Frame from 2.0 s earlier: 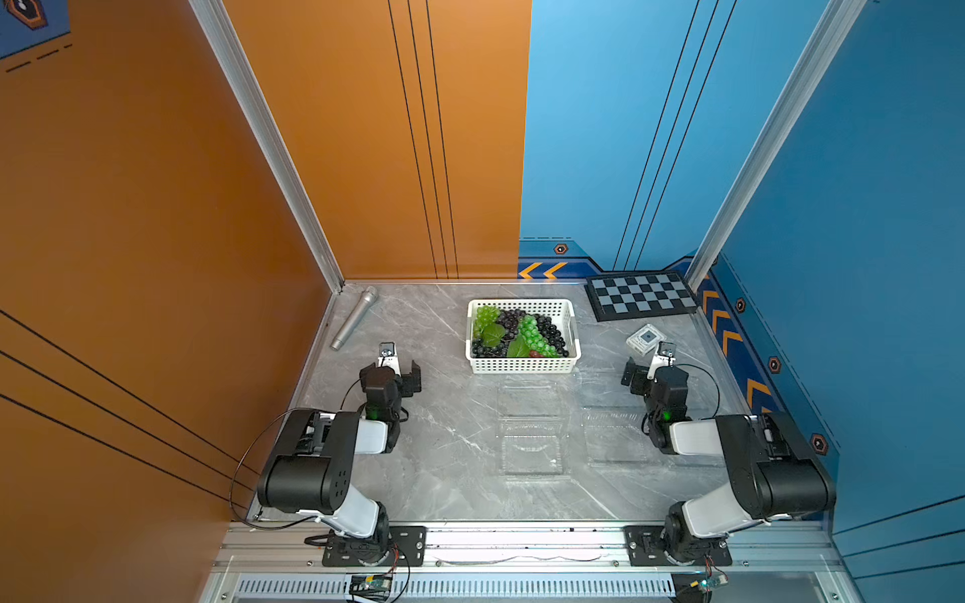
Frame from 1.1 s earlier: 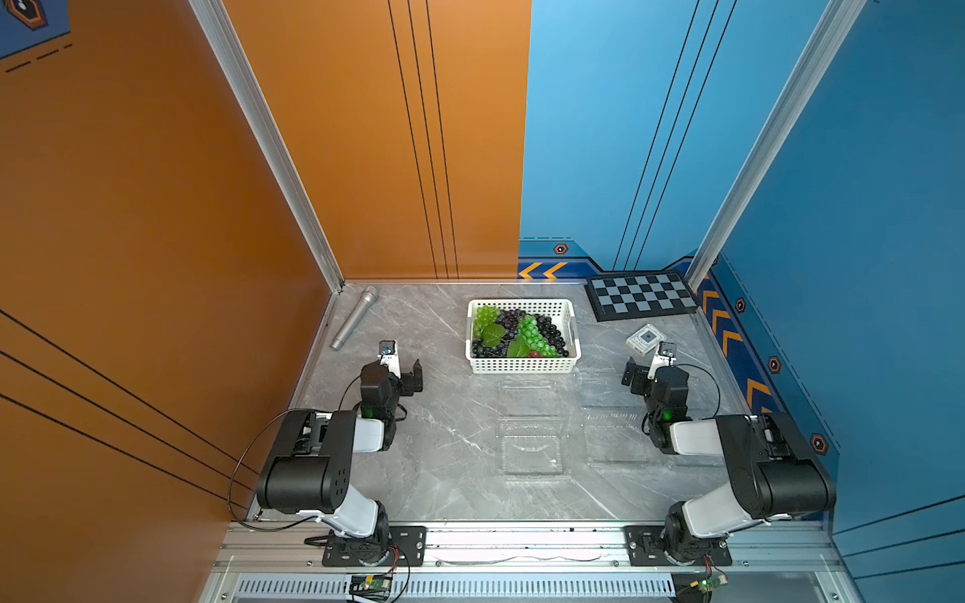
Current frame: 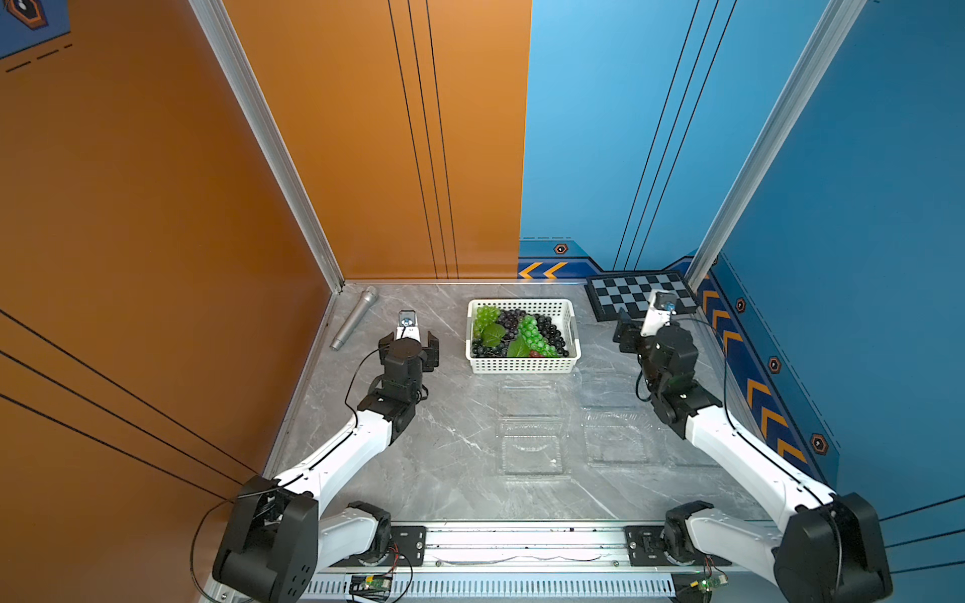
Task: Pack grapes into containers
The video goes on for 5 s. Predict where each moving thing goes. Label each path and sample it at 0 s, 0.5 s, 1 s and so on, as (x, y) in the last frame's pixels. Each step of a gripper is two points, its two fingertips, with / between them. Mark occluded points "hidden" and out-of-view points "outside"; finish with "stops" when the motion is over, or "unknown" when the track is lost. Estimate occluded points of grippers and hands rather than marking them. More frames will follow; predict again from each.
green grape bunch: (535, 336) (535, 336) (535, 336) (534, 332) (533, 324) (533, 318) (535, 316) (540, 321) (537, 380) (539, 410) (538, 428)
robot's left gripper: (395, 334)/(428, 334) (416, 349)/(445, 344) (426, 353)/(454, 348) (426, 353)/(454, 349) (428, 353)/(455, 349) (427, 354)/(455, 349) (428, 354)/(454, 349) (427, 356)/(453, 352) (422, 363)/(449, 359) stops
robot's right gripper: (621, 311)/(654, 313) (543, 329)/(562, 326) (526, 335)/(544, 332) (531, 331)/(532, 331) (537, 316)/(538, 316) (539, 315)/(540, 314) (543, 306)/(545, 306) (546, 316)/(548, 316) (543, 369)/(544, 369) (555, 411)/(556, 410) (548, 424)/(549, 423)

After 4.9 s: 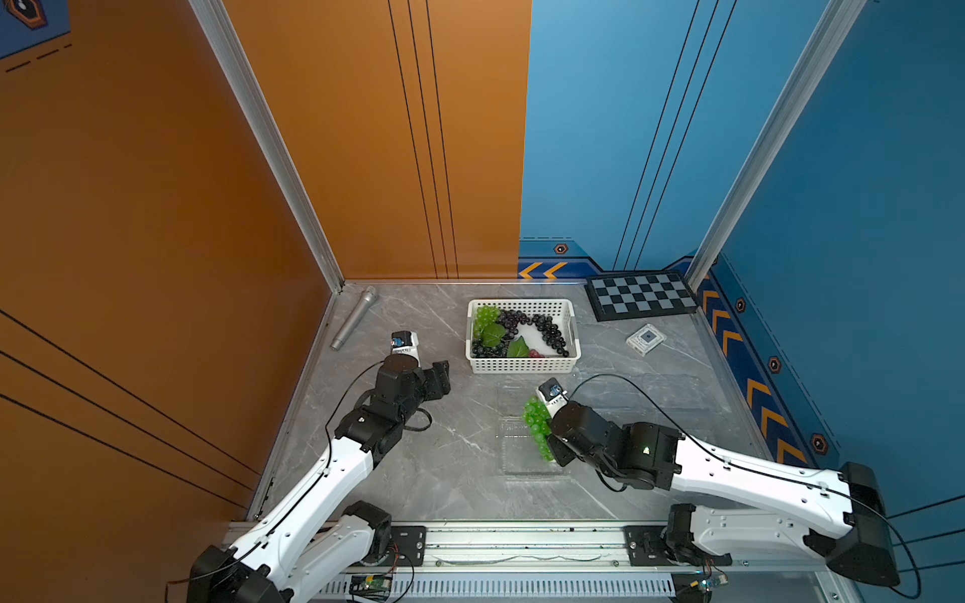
green grape bunch: (538, 427) (535, 434) (536, 446) (539, 451) stops
robot's right gripper: (549, 422)/(550, 421) (541, 430)/(542, 429) (529, 436)/(543, 426) (527, 433)/(545, 420) (552, 379)/(574, 374) (534, 332)/(555, 330) (535, 329)/(554, 327) (534, 326)/(553, 322) (537, 326)/(548, 324) (542, 323)/(543, 323) (540, 299)/(541, 299)

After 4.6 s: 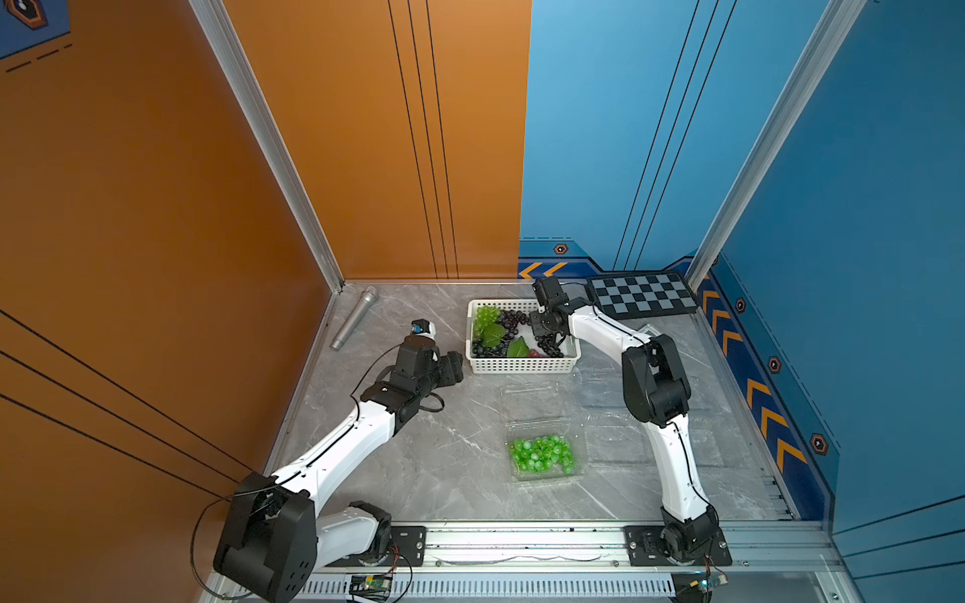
black grape bunch: (547, 335) (545, 329) (543, 323) (547, 381) (556, 407) (560, 434) (548, 455) stops
robot's left gripper: (436, 361)/(462, 357) (435, 357)/(460, 354) (433, 356)/(459, 353) (438, 359)/(464, 356) (442, 371)/(468, 369) (441, 374)/(468, 373) (442, 375)/(468, 373) (452, 383)/(477, 384) (505, 436)/(505, 436) (516, 460)/(516, 460) (523, 456)/(523, 456)
robot's right gripper: (543, 321)/(544, 321) (541, 298)/(542, 297) (544, 309)/(546, 309) (549, 367)/(550, 366) (564, 395)/(566, 394) (561, 417)/(562, 417) (533, 445)/(542, 438) (529, 448)/(549, 436) (526, 448)/(546, 438) stops

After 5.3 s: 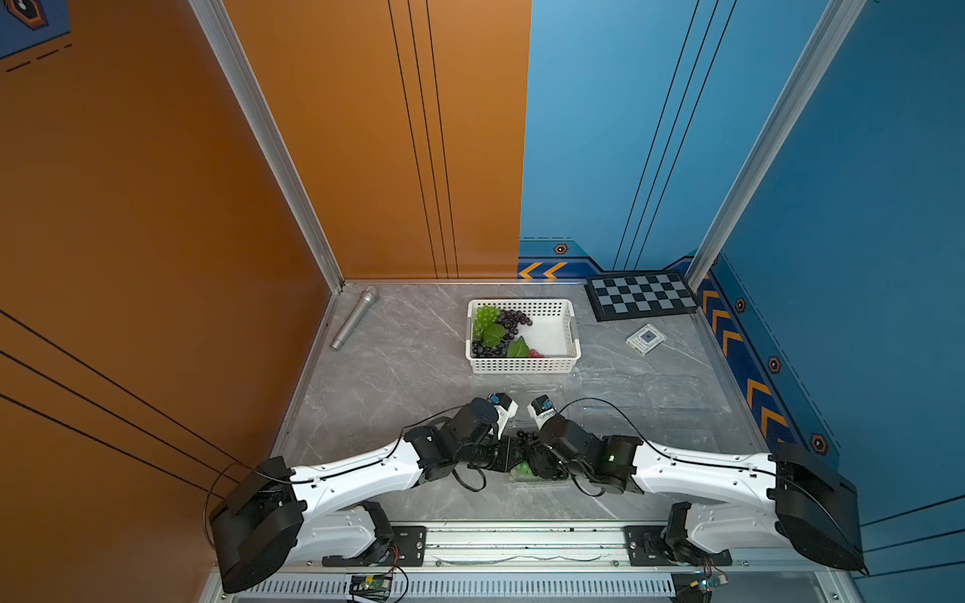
green grape bunch: (540, 457) (540, 457) (540, 456) (540, 456) (540, 457) (540, 458) (534, 461) (522, 462) (509, 462) (499, 463) (499, 463)
black grape bunch: (541, 454) (541, 454) (543, 454) (544, 454) (544, 454) (546, 456) (539, 459) (526, 459) (513, 459) (502, 458) (504, 457)
clear plastic clamshell container: (538, 434) (538, 434) (538, 434) (538, 434) (538, 434) (541, 435) (535, 437) (524, 437) (512, 437) (502, 437) (502, 437)
robot's left gripper: (527, 457)/(527, 457) (527, 455)/(527, 455) (520, 445)/(529, 444) (506, 430)/(515, 429) (500, 449)/(513, 448) (506, 447)/(510, 447) (507, 445)/(508, 445) (475, 450)/(476, 450) (456, 452)/(471, 450) stops
robot's right gripper: (521, 452)/(541, 442) (520, 451)/(542, 441) (519, 440)/(543, 431) (539, 438)/(553, 433) (551, 438)/(571, 433) (552, 438)/(572, 433) (552, 437)/(573, 433) (543, 438)/(563, 433) (513, 452)/(533, 441) (509, 478)/(524, 466) (515, 468)/(520, 464)

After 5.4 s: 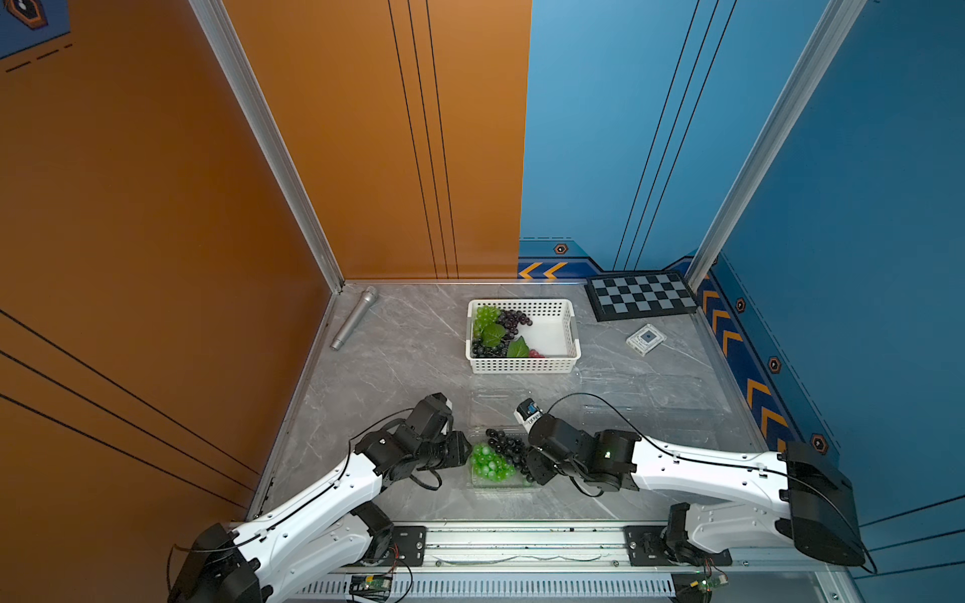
robot's left gripper: (455, 451)/(470, 449) (457, 440)/(473, 438) (451, 423)/(468, 419) (450, 422)/(469, 417) (462, 420)/(480, 414) (470, 416)/(486, 411) (474, 409)/(487, 405) (476, 400)/(488, 396) (481, 386)/(495, 381) (483, 374)/(500, 368) (456, 370)/(474, 363)
robot's right gripper: (522, 455)/(531, 448) (523, 447)/(541, 434) (503, 451)/(512, 445) (511, 435)/(528, 427) (523, 409)/(542, 409) (515, 410)/(532, 412) (512, 402)/(526, 404) (522, 398)/(530, 398) (529, 382)/(540, 382) (527, 376)/(542, 376) (523, 377)/(538, 374)

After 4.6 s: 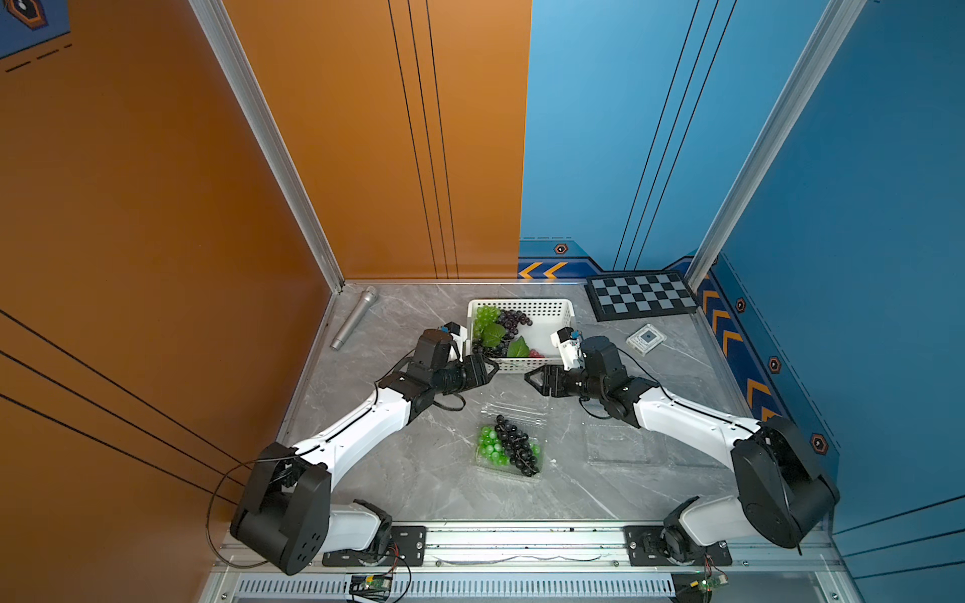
robot's left gripper: (481, 372)/(498, 366) (451, 375)/(469, 368) (439, 403)/(458, 395) (443, 427)/(458, 419) (443, 443)/(459, 436) (449, 455)/(464, 448) (453, 466)/(467, 459) (460, 467)/(470, 460) (469, 461)/(474, 456) (474, 454)/(476, 452) (474, 453)/(475, 451)
robot's right gripper: (526, 377)/(541, 376) (521, 383)/(535, 379) (506, 420)/(519, 411) (490, 439)/(505, 427) (485, 450)/(501, 438) stops

